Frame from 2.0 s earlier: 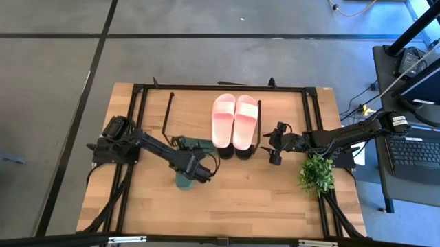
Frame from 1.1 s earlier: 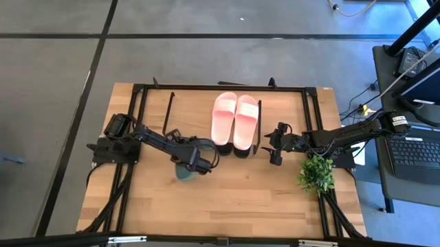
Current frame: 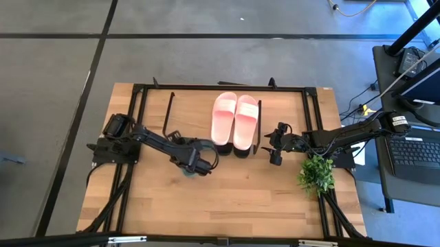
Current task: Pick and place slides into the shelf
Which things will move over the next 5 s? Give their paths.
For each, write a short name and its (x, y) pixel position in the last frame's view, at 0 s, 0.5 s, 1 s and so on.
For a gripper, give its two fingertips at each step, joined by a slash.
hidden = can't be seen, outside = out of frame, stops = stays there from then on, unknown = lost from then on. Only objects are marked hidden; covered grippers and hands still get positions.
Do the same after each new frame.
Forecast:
green slide: (186, 154) (186, 152) (186, 152) (186, 148) (186, 142) (187, 136) (188, 130) (188, 127) stops
robot's left gripper: (181, 143)/(184, 149) (197, 176)/(199, 183) (197, 190)/(198, 198) (193, 185)/(195, 192) (193, 177)/(195, 184) (192, 168)/(194, 175) (191, 163)/(193, 169) (190, 157)/(192, 164) (188, 156)/(191, 163) (186, 156)/(189, 163) (181, 154)/(184, 161)

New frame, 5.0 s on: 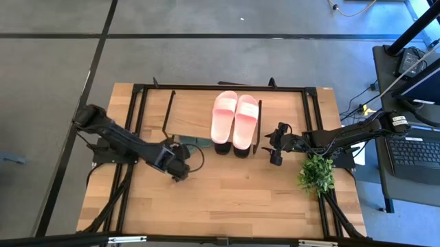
robot's left gripper: (181, 154)/(184, 161) (183, 153)/(185, 160) (188, 150)/(190, 157) (188, 147)/(190, 154) (187, 140)/(190, 147) (187, 138)/(190, 145) (187, 137)/(190, 144) (185, 145)/(188, 151) (184, 137)/(188, 143) (184, 150)/(187, 156) (182, 160)/(185, 167)
robot's right gripper: (262, 147)/(264, 137) (262, 147)/(264, 137) (262, 147)/(264, 137) (262, 147)/(264, 137) (262, 147)/(264, 137) (262, 147)/(264, 137) (262, 147)/(264, 137) (262, 147)/(264, 137) (262, 147)/(264, 137) (260, 156)/(261, 146) (257, 169)/(254, 159)

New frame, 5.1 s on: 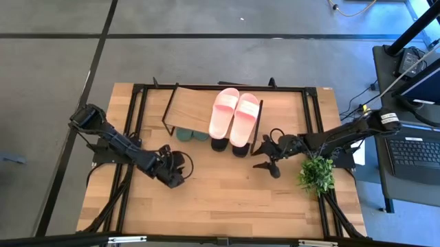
pink slide: (223, 113) (223, 110) (222, 107) stops
pink slide: (245, 119) (244, 116) (243, 111) stops
black slide: (243, 134) (243, 131) (243, 127) (243, 123) stops
robot's left gripper: (182, 161)/(185, 167) (182, 160)/(185, 167) (183, 157)/(186, 164) (184, 152)/(187, 158) (183, 152)/(187, 158) (175, 133)/(180, 139) (167, 121)/(171, 128) (167, 121)/(169, 128) (166, 119)/(168, 125) (172, 124)/(173, 131) (171, 122)/(173, 129)
robot's right gripper: (253, 167)/(251, 157) (250, 159)/(250, 149) (249, 152)/(250, 142) (249, 148)/(250, 138) (251, 160)/(248, 150) (262, 160)/(258, 150) (274, 153)/(270, 142) (275, 143)/(273, 132) (278, 135)/(277, 125) (280, 139)/(279, 128) (279, 131)/(280, 121)

